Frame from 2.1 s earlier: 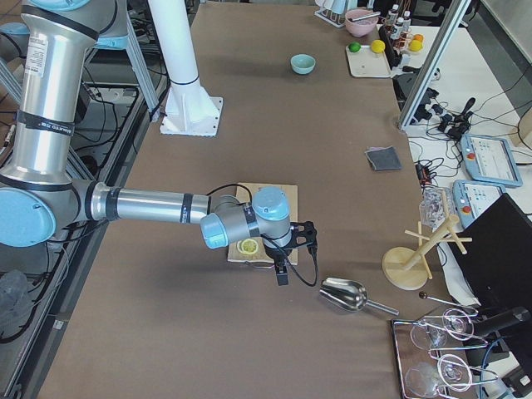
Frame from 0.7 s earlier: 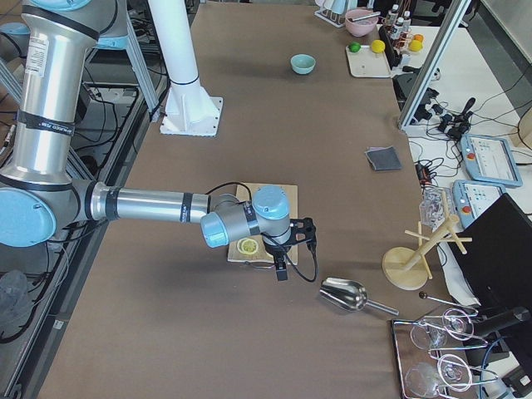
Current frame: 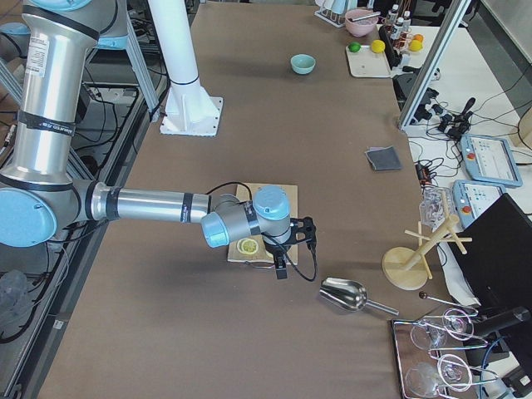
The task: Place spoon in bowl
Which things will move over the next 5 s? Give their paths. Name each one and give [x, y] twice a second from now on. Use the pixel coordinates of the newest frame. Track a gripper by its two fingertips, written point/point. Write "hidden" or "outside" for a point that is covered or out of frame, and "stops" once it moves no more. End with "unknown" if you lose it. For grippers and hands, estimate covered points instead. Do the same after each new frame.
light green bowl: [303, 64] [303, 64] [303, 64] [303, 64] [303, 64] [303, 64] [303, 64] [303, 65] [303, 70] [305, 78] [304, 86]
robot's left gripper: outside outside outside outside/[291, 3] [298, 24]/[298, 29] [304, 45]/[302, 51] [306, 53]/[304, 59] [304, 59]/[303, 63] [305, 61]/[305, 61] [307, 67]/[307, 67] [300, 84]/[300, 84]
robot's right gripper: [279, 247]/[282, 274] [278, 244]/[282, 271] [280, 235]/[284, 261] [281, 219]/[284, 244] [282, 208]/[286, 232] [279, 200]/[282, 223] [276, 197]/[279, 220] [276, 192]/[279, 215] [274, 191]/[277, 213] [277, 192]/[278, 214] [280, 198]/[279, 217]

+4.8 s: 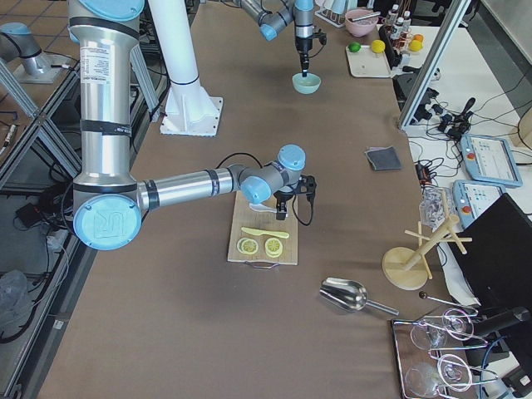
light green bowl: [306, 83] [301, 92] [296, 101] [291, 107] [286, 111] stops
white spoon: [265, 209] [266, 208] [266, 207] [270, 194] [275, 176] [280, 152] [284, 125] [287, 104] [288, 107] [289, 111] [290, 114]
robot's left gripper: [303, 79]/[303, 79] [297, 90]/[297, 91] [293, 97]/[293, 97] [288, 103]/[288, 103] [284, 106]/[284, 107] [282, 104]/[283, 110] [290, 86]/[291, 93] [292, 58]/[291, 65] [292, 49]/[289, 56] [292, 49]/[290, 56] [295, 46]/[292, 53]
robot's right gripper: [279, 197]/[279, 217] [278, 201]/[277, 217] [277, 206]/[276, 213] [277, 202]/[277, 205] [285, 178]/[285, 181] [291, 146]/[291, 149] [290, 118]/[290, 121] [302, 102]/[301, 105] [307, 105]/[306, 108] [305, 103]/[303, 110] [306, 101]/[301, 118]

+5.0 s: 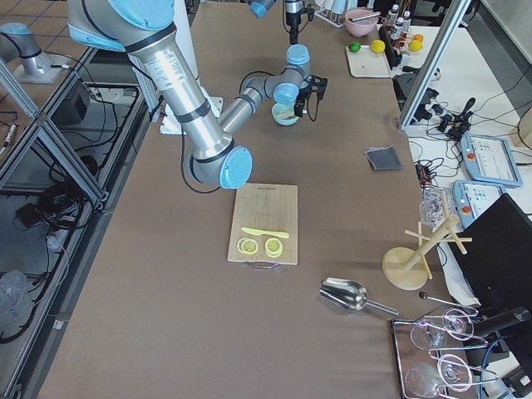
robot's left gripper: [294, 47]/[292, 54] [301, 25]/[297, 33] [299, 0]/[294, 8] outside/[285, 4] outside/[284, 2] outside stops
robot's right gripper: [306, 100]/[301, 116] [311, 137]/[309, 156] [302, 194]/[305, 218] [286, 236]/[292, 262] [284, 246]/[291, 274] [286, 247]/[293, 274] stops

